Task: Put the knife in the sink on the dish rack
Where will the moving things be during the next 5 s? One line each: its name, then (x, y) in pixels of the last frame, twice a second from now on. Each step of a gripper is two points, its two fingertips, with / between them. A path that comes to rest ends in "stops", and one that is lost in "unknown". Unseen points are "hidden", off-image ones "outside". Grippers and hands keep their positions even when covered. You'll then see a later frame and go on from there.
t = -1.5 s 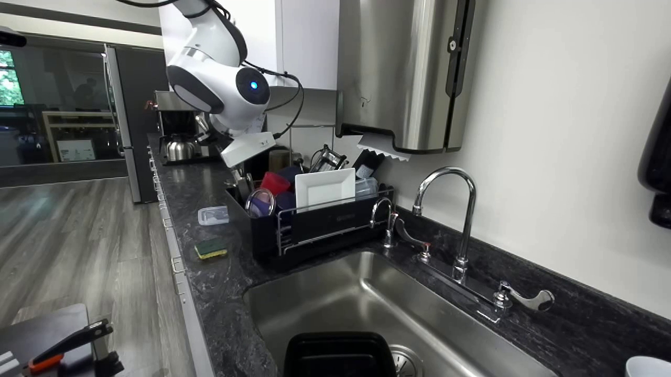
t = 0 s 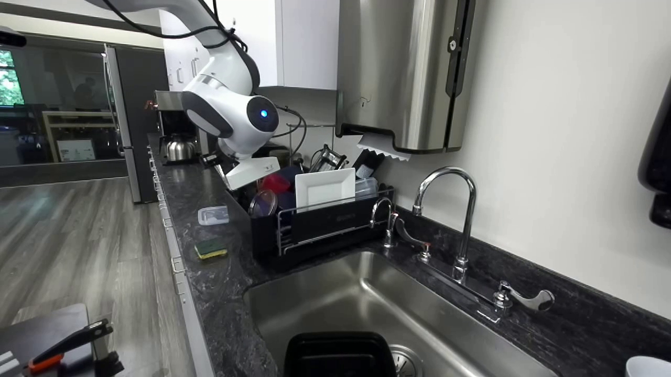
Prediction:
gripper: (229, 161)/(210, 168) (234, 144)/(207, 153) (241, 136)/(212, 145) (264, 140)/(233, 148) (300, 150)/(266, 157) (335, 163)/(298, 168) (364, 193)/(324, 196) (376, 197)/(334, 199) (350, 213)/(311, 210) (330, 235)/(293, 226) (330, 235)/(293, 225)

